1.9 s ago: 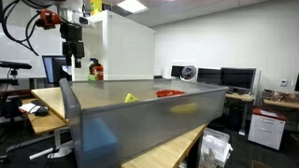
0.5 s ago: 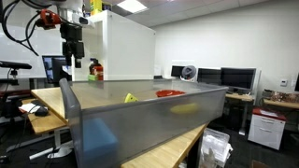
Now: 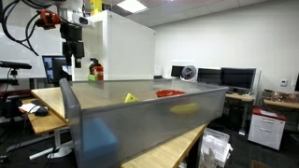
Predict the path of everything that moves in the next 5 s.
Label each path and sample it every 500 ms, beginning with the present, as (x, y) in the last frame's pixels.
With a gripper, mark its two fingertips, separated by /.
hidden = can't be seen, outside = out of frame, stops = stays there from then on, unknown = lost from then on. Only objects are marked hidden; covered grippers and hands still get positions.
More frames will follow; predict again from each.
gripper: (78, 68)/(70, 66) (78, 68)/(70, 66) (78, 68)/(70, 66) (77, 70)/(69, 68) (75, 78)/(67, 74) (78, 78)/(70, 74) (79, 74)/(71, 70) (82, 69)/(73, 65) (82, 65)/(73, 62) (83, 68)/(74, 66) (85, 68)/(76, 66)

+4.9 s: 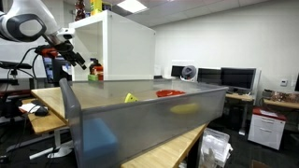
gripper: (85, 69)/(76, 66) (86, 68)/(77, 65) (86, 70)/(77, 67) (90, 69)/(81, 67) (95, 68)/(87, 66) (96, 69)/(88, 67) (98, 68)/(90, 66) (98, 70)/(92, 69) (98, 71)/(96, 71) (97, 71)/(95, 71) (95, 72)/(93, 71)

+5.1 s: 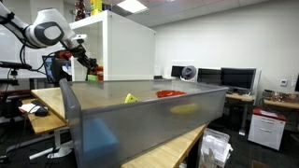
dark brown sauce bottle: (93, 70) (84, 70) (76, 69) (72, 66) (70, 55) (70, 41) (72, 26) (74, 11) (77, 2) (84, 1) (91, 0)
gripper: (94, 72)/(92, 71) (86, 72)/(84, 71) (79, 69)/(76, 68) (75, 65)/(73, 64) (72, 55)/(72, 55) (71, 38)/(71, 38) (69, 18)/(70, 19) outside outside outside outside

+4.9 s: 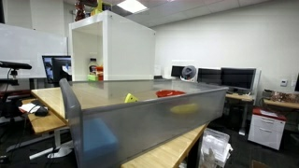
dark brown sauce bottle: (89, 0) (96, 0) (99, 0) (93, 0) (88, 0) (86, 0) stops

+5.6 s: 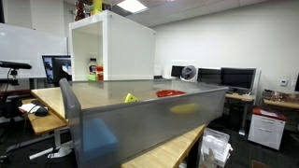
dark brown sauce bottle: (85, 0) (87, 0) (93, 0) (97, 0) (101, 0) (104, 0) stops

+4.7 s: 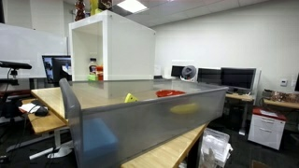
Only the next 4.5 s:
gripper: outside outside outside outside outside outside/(75, 0) (72, 4)/(67, 10) (64, 10)/(57, 15) (64, 11)/(58, 15) (72, 28)/(64, 31)

